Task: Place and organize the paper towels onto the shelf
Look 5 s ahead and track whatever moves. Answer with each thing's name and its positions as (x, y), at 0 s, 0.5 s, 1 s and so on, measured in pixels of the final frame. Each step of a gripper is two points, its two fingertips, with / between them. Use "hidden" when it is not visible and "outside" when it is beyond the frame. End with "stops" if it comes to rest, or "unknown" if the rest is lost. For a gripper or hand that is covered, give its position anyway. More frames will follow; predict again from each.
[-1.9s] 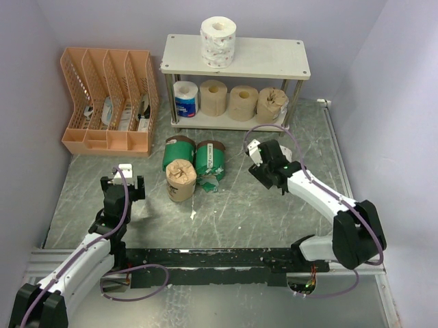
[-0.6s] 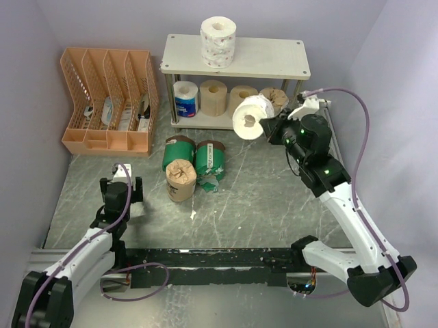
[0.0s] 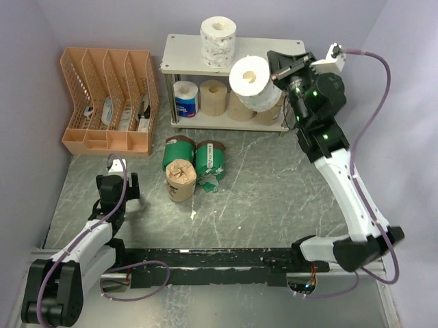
white patterned paper roll: (255, 83) (231, 144) (234, 146) (234, 147) (234, 147) (232, 146) (244, 142) (252, 139) (250, 95) (255, 57) (257, 42)
robot's right gripper: (271, 52)/(271, 52) (272, 58)/(277, 62) (249, 138)/(265, 142) (216, 133)/(235, 128) (220, 145)/(237, 139) (220, 144)/(230, 140) (236, 139)/(238, 138) (260, 128)/(262, 129) (262, 99)/(263, 100) (279, 44)/(280, 45) (276, 31)/(279, 46)

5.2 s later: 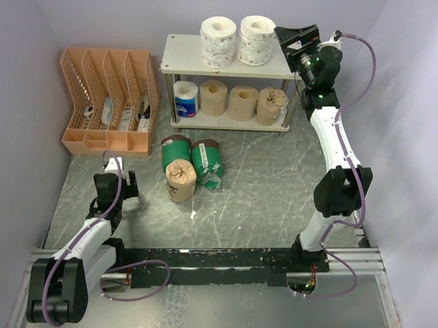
white patterned paper roll: (256, 40) (256, 40) (247, 39) (232, 38) (225, 38) (216, 38) (211, 38) stops
white patterned paper roll: (218, 42) (218, 42) (212, 41) (199, 41) (192, 40) (183, 40) (178, 41) (175, 41) stops
robot's right gripper: (277, 29)/(284, 47) (285, 17)/(290, 38) (266, 18)/(270, 39) (246, 19)/(250, 39) (235, 19)/(238, 39) (227, 21)/(231, 40) (221, 21)/(226, 40) (218, 21)/(223, 40) (217, 22)/(226, 40) (271, 15)/(297, 28) (233, 131)/(256, 121)

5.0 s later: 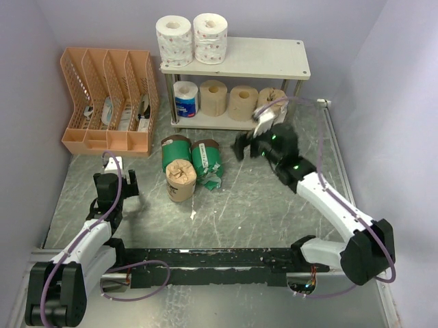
roll in torn green wrapper: (207, 163) (207, 163) (207, 163) (206, 163) (207, 147) (219, 101) (237, 58) (253, 40) stops
robot's right gripper: (231, 144)/(252, 133) (213, 179)/(227, 159) (204, 167)/(214, 150) (207, 163)/(211, 157) (211, 153)/(211, 152) (248, 92)/(249, 93) (257, 54)/(257, 55) (275, 43)/(275, 44) (274, 37)/(274, 38) (274, 27)/(273, 39) (283, 25)/(299, 40)

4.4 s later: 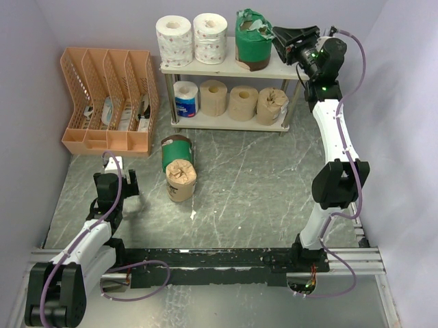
green and brown wrapped roll: (177, 154) (177, 154) (177, 154) (177, 154) (176, 155) (175, 157) (177, 150) (187, 125) (222, 88) (271, 64) (293, 39)
robot's right gripper: (274, 29)/(273, 37) (278, 23)/(292, 40) (226, 90)/(248, 86) (187, 129)/(203, 118) (170, 143)/(181, 131) (170, 148)/(175, 140) (174, 146)/(175, 145) (186, 119)/(186, 118) (227, 77)/(228, 75) (260, 58)/(261, 57) (274, 33)/(275, 32)

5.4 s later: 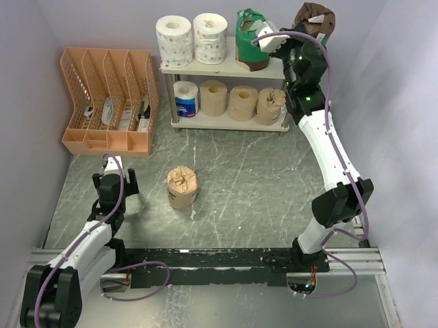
roll in torn green wrapper: (254, 40) (254, 40) (253, 40) (253, 40) (253, 40) (253, 40) (252, 40) (241, 38) stops
green and brown wrapped roll: (311, 31) (291, 45) (289, 46) (288, 46) (288, 46) (288, 46) (287, 45) (275, 41) stops
robot's right gripper: (296, 25)/(297, 23) (278, 37)/(279, 36) (271, 41)/(292, 21) (312, 13)/(353, 8) (343, 31)/(369, 47) (323, 36)/(351, 45) (309, 40)/(336, 44) (289, 43)/(316, 42) (286, 44)/(313, 43) (269, 52)/(300, 52) (262, 43)/(291, 43)

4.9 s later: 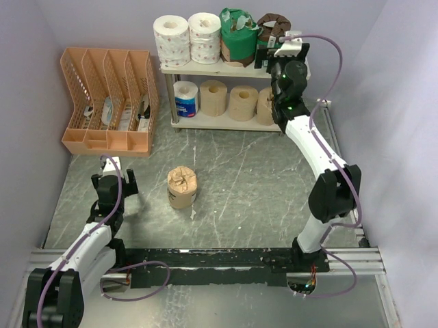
green and brown wrapped roll: (272, 40) (277, 36) (287, 31) stops
roll in tan paper wrapper: (182, 187) (182, 187) (182, 187) (182, 187) (182, 187) (182, 187) (180, 187) (195, 167) (237, 111) (287, 50) (290, 47)
robot's right gripper: (262, 45)/(291, 45) (264, 39)/(293, 38) (283, 34)/(311, 35) (267, 54)/(295, 55) (233, 108)/(258, 93) (189, 223)/(197, 196) (180, 206)/(186, 185) (184, 189)/(184, 188) (221, 115)/(222, 114) (276, 46)/(276, 45) (279, 38)/(280, 37)

